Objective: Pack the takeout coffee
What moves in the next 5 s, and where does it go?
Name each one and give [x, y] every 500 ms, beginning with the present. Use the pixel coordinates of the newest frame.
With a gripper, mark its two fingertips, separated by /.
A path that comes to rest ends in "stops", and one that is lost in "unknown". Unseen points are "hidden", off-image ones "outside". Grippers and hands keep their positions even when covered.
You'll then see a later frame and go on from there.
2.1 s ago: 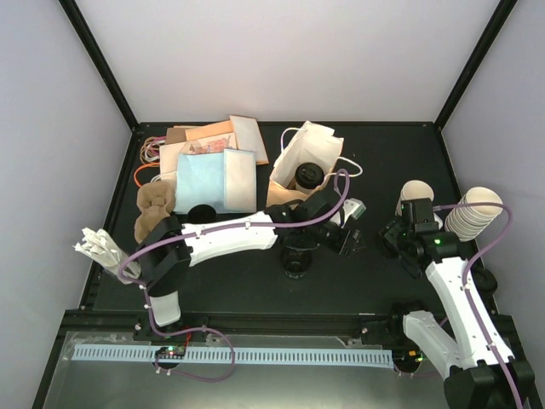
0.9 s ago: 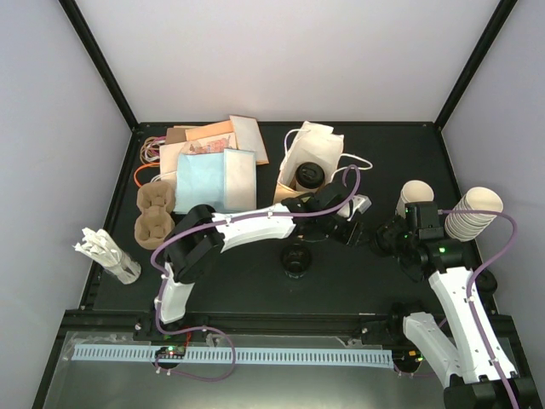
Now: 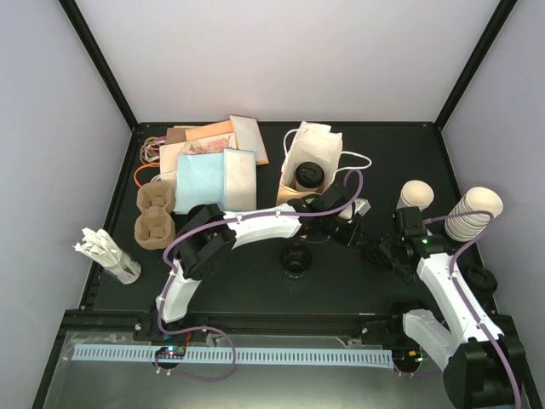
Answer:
black plastic lid: [376, 251] [376, 251] [369, 233] [333, 241] hidden hidden hidden hidden hidden hidden hidden
left gripper: [370, 239]/[366, 246] [369, 236]/[366, 242] [324, 227]/[321, 233] [266, 224]/[264, 228] [260, 234]/[258, 238] [265, 245]/[263, 248] [270, 245]/[268, 249] [273, 247]/[271, 251] [276, 250]/[274, 255] [281, 250]/[279, 256] [287, 250]/[284, 258]
right gripper: [372, 262]/[370, 243] [372, 257]/[371, 239] [363, 242]/[365, 221] [327, 257]/[328, 233] [301, 270]/[301, 246] [288, 275]/[287, 251] stops

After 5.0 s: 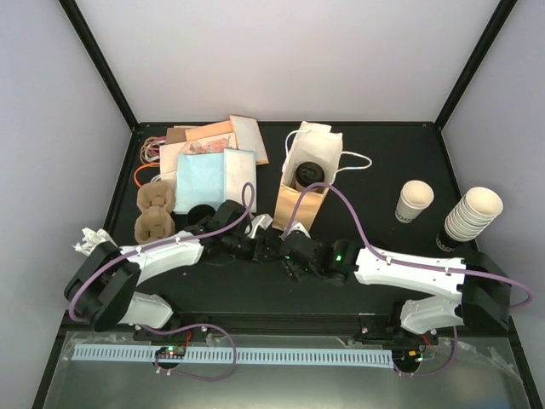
left gripper: [287, 250]/[284, 258] [290, 247]/[287, 257] [292, 245]/[289, 255] [292, 243]/[289, 253] [291, 238]/[288, 246] [286, 230]/[283, 236] [279, 236]/[277, 242] [273, 244]/[270, 250] [266, 253]/[264, 259] stops
right gripper: [291, 277]/[284, 254] [293, 277]/[286, 254] [295, 278]/[288, 254] [297, 278]/[289, 254] [295, 280]/[287, 255] [286, 286]/[277, 260] [280, 290]/[269, 264] stops

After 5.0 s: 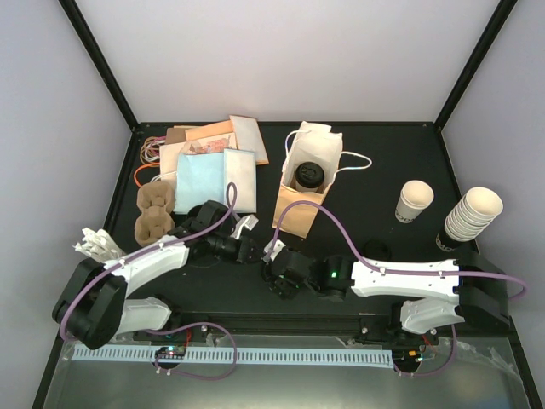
left gripper: [267, 254]/[265, 260] [268, 253]/[267, 260] [268, 255]/[267, 262] [268, 256]/[267, 263] [269, 255]/[271, 263] [269, 256]/[272, 264] [269, 255]/[271, 263] [267, 258]/[269, 266] [266, 262]/[267, 270] stops

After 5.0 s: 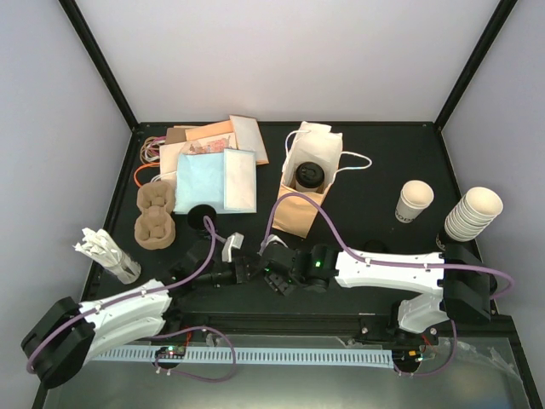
left gripper: [264, 266]/[265, 273] [260, 278]/[260, 283] [257, 283]/[257, 288] [254, 285]/[254, 289] [250, 272]/[250, 277] [250, 270]/[250, 275] [250, 271]/[250, 277] [251, 273]/[251, 278] [253, 274]/[253, 279] [263, 274]/[260, 281] [276, 273]/[270, 283]
right gripper: [279, 291]/[263, 270] [278, 291]/[261, 271] [275, 290]/[259, 270] [272, 289]/[256, 269] [273, 291]/[255, 272] [277, 295]/[259, 276] [277, 293]/[259, 275] [278, 292]/[260, 274] [280, 289]/[262, 272] [289, 279]/[275, 260] [299, 269]/[291, 250]

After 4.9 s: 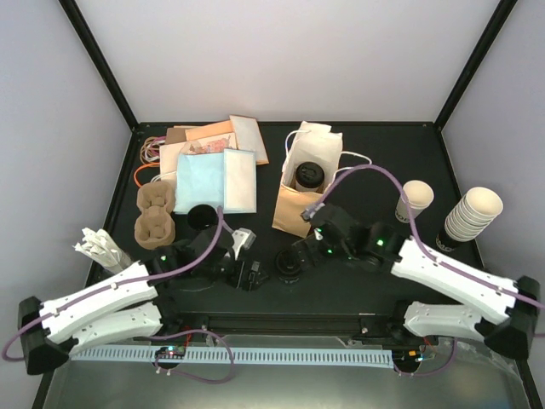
left gripper: [271, 275]/[267, 283] [303, 263]/[288, 284] [307, 263]/[286, 281] [307, 264]/[286, 281] [307, 265]/[286, 281] [307, 266]/[286, 280] [307, 266]/[286, 280] [307, 266]/[286, 280] [307, 262]/[288, 277] [308, 259]/[290, 274] [301, 251]/[286, 266]
right gripper: [296, 270]/[287, 251] [312, 265]/[310, 247] [312, 262]/[312, 245] [310, 262]/[310, 246] [309, 262]/[308, 247] [307, 262]/[307, 247] [306, 261]/[305, 245] [307, 262]/[306, 246] [311, 258]/[311, 244] [317, 253]/[316, 242] [318, 253]/[316, 242]

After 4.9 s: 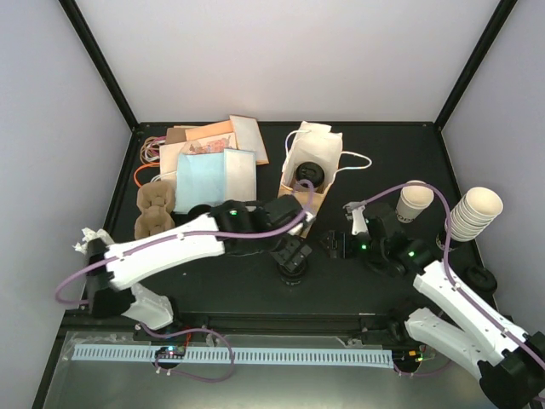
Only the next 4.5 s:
black coffee cup: [291, 268] [291, 268] [291, 268] hidden hidden hidden [342, 181] [350, 176] [354, 179] [353, 179]
black plastic lid: [291, 263] [291, 263] hidden hidden hidden hidden [347, 182] [355, 177] [360, 180] [359, 181]
left gripper: [308, 256]/[291, 272] [254, 218]/[251, 230] [254, 218]/[251, 228] [253, 217]/[251, 228] [254, 216]/[251, 226] [266, 201]/[263, 212] [298, 164]/[294, 173] [303, 168]/[299, 177] [296, 172]/[292, 181] [292, 170]/[288, 180]
right gripper: [321, 250]/[320, 239] [296, 276]/[288, 256] [292, 281]/[275, 264] [291, 278]/[274, 260] [292, 273]/[275, 255] [304, 251]/[293, 230] [337, 197]/[340, 170] [344, 190]/[349, 163] [347, 193]/[353, 166] [347, 193]/[353, 166]

